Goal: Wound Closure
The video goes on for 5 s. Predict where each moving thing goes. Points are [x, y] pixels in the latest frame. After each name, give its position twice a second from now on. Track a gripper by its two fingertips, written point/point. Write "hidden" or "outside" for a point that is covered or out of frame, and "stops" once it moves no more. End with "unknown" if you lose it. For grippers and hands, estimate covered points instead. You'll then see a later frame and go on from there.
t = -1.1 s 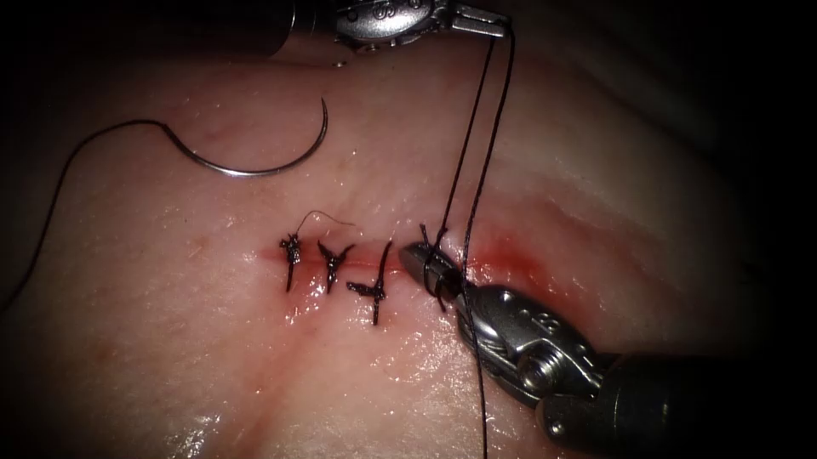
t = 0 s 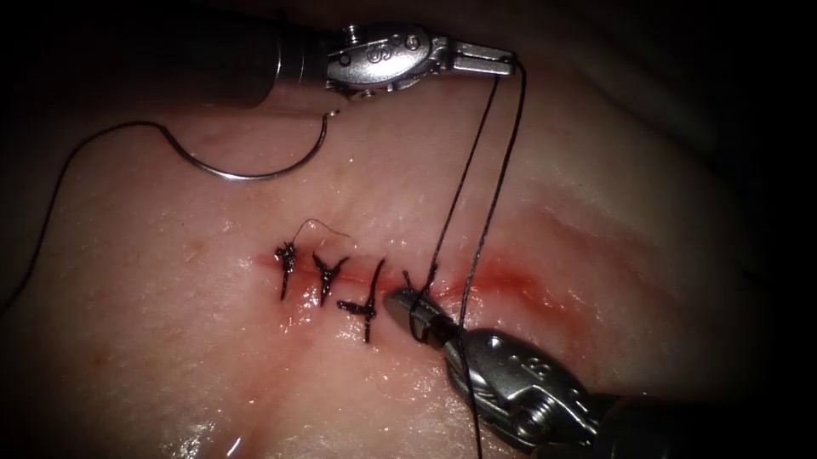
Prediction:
black suture thread: [477, 227] [480, 236] [492, 237] [487, 243] [476, 236] [473, 229] [470, 229] [471, 235] [468, 237] [459, 228] [450, 217]
left gripper: [516, 56]/[513, 73] [523, 81]/[521, 99] [522, 113]/[520, 131] [516, 121]/[514, 139] [488, 98]/[486, 117] [472, 81]/[471, 100] [463, 80]/[462, 99] [463, 84]/[461, 102] [466, 86]/[465, 104] [464, 54]/[464, 72] [462, 13]/[462, 29]
right gripper: [387, 300]/[396, 291] [382, 293]/[394, 284] [394, 275]/[406, 265] [403, 269]/[419, 266] [433, 297]/[443, 288] [448, 315]/[457, 307] [455, 331]/[466, 324] [458, 348]/[470, 340] [446, 361]/[459, 352] [434, 390]/[445, 383] [426, 422]/[436, 418]

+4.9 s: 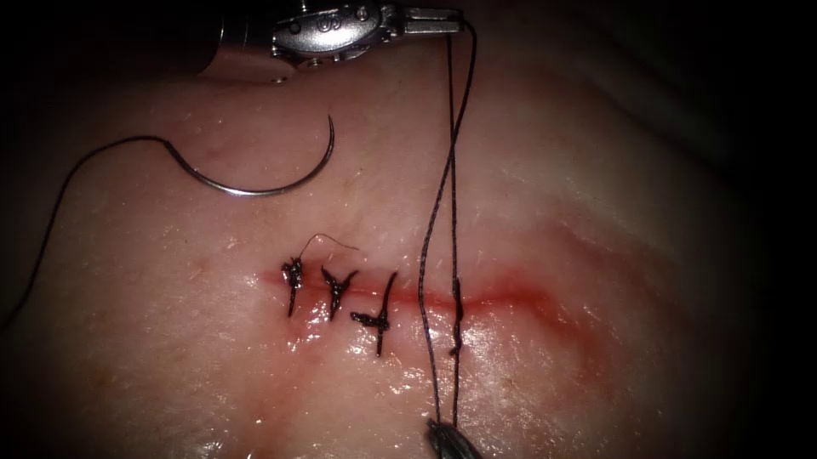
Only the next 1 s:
right gripper: [426, 425]/[437, 421] [423, 411]/[433, 406] [419, 398]/[430, 392]

